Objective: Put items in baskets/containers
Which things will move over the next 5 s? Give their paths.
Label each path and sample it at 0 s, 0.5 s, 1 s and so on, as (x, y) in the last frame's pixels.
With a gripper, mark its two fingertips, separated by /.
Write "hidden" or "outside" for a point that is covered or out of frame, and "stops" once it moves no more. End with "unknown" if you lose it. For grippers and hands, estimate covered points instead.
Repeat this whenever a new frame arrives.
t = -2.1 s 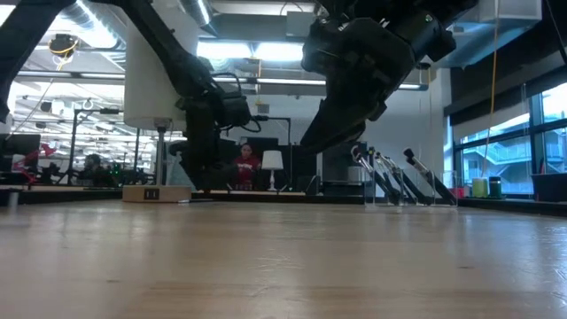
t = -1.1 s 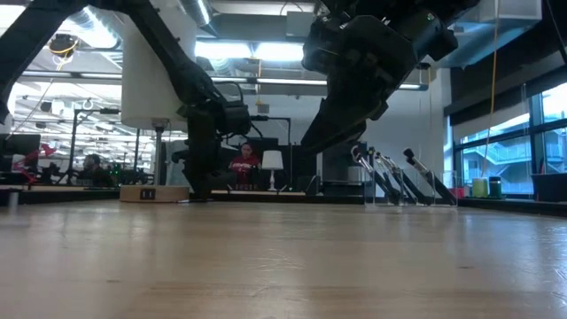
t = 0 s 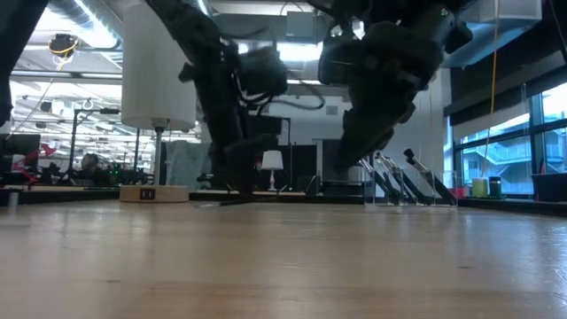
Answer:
thin black makeup brush: (239, 202) (261, 196) (267, 212) (268, 215) (268, 215) (268, 215) (268, 215) (271, 216) (274, 216) (300, 217) (317, 207)
robot's left gripper: (249, 200)/(249, 200) (274, 192)/(274, 192) (279, 213)/(279, 214) (288, 207)/(291, 209) (245, 136)/(249, 142) (181, 146)/(186, 151) (166, 161)/(170, 167) stops
robot's right gripper: (338, 163)/(336, 171) (353, 163)/(351, 171) (353, 163)/(351, 172) (353, 163)/(351, 172) (321, 154)/(324, 157) (247, 167)/(251, 168) (239, 210)/(241, 206) (248, 237)/(248, 235) (252, 242)/(252, 241) (288, 254)/(288, 252) (295, 251)/(295, 251)

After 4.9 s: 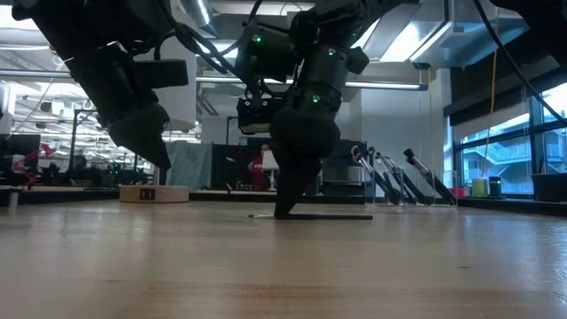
thin black makeup brush: (311, 217) (339, 166) (364, 151) (390, 135) (401, 143) (404, 166) (408, 175) stops
robot's left gripper: (164, 162)/(168, 167) (153, 165)/(156, 171) (148, 163)/(152, 169) (157, 155)/(161, 161) (166, 155)/(170, 160) (166, 156)/(170, 161) (164, 158)/(168, 163) (164, 158)/(168, 163) (165, 158)/(170, 163) (166, 157)/(170, 162) (168, 155)/(172, 160)
robot's right gripper: (296, 254)/(296, 253) (312, 176)/(312, 176) (347, 82)/(347, 82) (381, 103)/(383, 103) (386, 120)/(388, 119) (385, 138)/(386, 137) (382, 138)/(388, 139) (389, 144)/(392, 145) (400, 155)/(401, 155) (405, 161)/(405, 161) (399, 162)/(399, 162)

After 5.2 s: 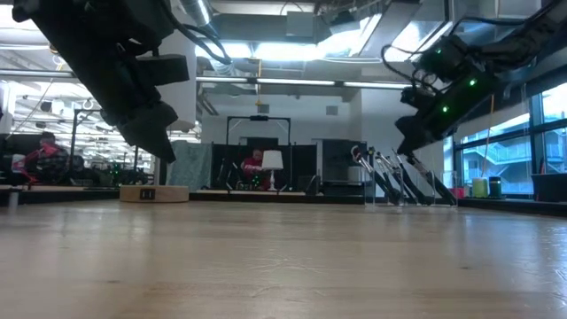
robot's left gripper: (168, 155)/(172, 160) (166, 158)/(170, 162) (169, 155)/(173, 159) (168, 156)/(172, 160) (167, 158)/(171, 162) (167, 159)/(170, 163) (172, 155)/(176, 159) (206, 141)/(210, 144) (295, 67)/(298, 64) (244, 34)/(246, 30) (207, 40)/(208, 35)
robot's right gripper: (399, 154)/(399, 153) (403, 154)/(403, 154) (400, 169)/(400, 169) (395, 166)/(395, 166) (389, 146)/(389, 146) (394, 154)/(394, 154) (380, 150)/(380, 150) (337, 71)/(336, 72) (342, 20)/(342, 20) (361, 5)/(361, 5) (359, 35)/(358, 36)

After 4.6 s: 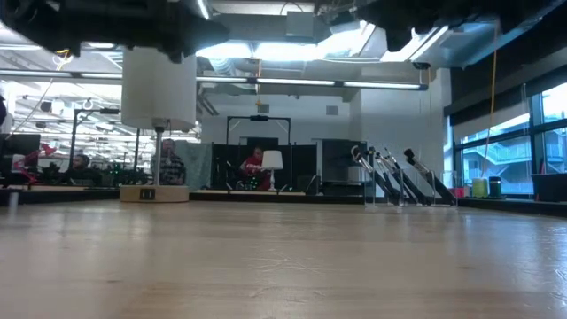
robot's left gripper: (230, 35)/(231, 31) (199, 35)/(199, 31) (193, 38)/(193, 34) (181, 41)/(181, 37) (178, 54)/(177, 49) (178, 52)/(176, 48) (179, 60)/(177, 56) (168, 77)/(167, 74) (157, 84)/(155, 82) stops
robot's right gripper: (356, 14)/(356, 14) (374, 25)/(374, 25) (410, 12)/(409, 12) (431, 16)/(431, 16) (435, 21)/(434, 21) (432, 33)/(432, 34) (429, 57)/(428, 57) (437, 72)/(436, 73) (433, 51)/(433, 51) (449, 40)/(449, 40) (452, 62)/(452, 63)

